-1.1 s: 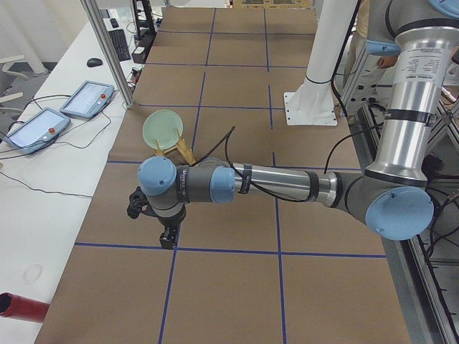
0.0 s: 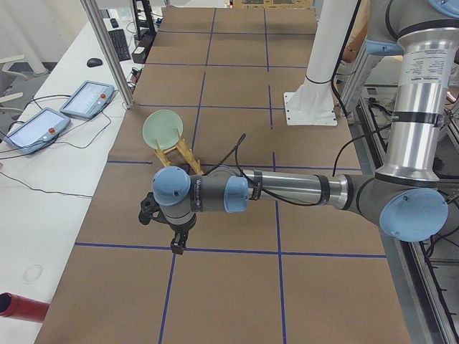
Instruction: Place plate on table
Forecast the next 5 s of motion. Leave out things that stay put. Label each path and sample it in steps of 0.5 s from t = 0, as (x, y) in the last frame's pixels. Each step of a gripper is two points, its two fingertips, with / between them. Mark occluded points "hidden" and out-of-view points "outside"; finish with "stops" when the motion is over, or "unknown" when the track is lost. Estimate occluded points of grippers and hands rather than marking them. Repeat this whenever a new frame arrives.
pale green plate: (163, 129) (163, 129) (163, 129) (163, 129) (163, 129) (163, 129) (162, 128) (162, 126) (170, 115) (191, 106) (209, 114)
black robot gripper: (174, 252)/(180, 254) (175, 219)/(180, 219) (168, 188)/(173, 188) (160, 158)/(166, 156) (154, 131)/(159, 128) (155, 125)/(159, 123) (155, 122)/(158, 120) (154, 118)/(157, 116) (164, 104)/(166, 103) (186, 92)/(188, 91) (203, 100)/(206, 98)

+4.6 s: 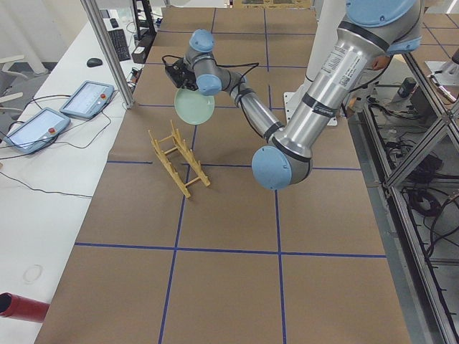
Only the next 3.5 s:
pale green plate: (194, 105) (212, 115) (229, 125) (238, 131) stops
black robot gripper: (189, 90)/(191, 89) (206, 102)/(208, 100) (223, 113)/(224, 111) (218, 132)/(220, 130) (192, 157)/(195, 157) (165, 183)/(170, 185) (158, 210)/(164, 212) (174, 238)/(180, 240)

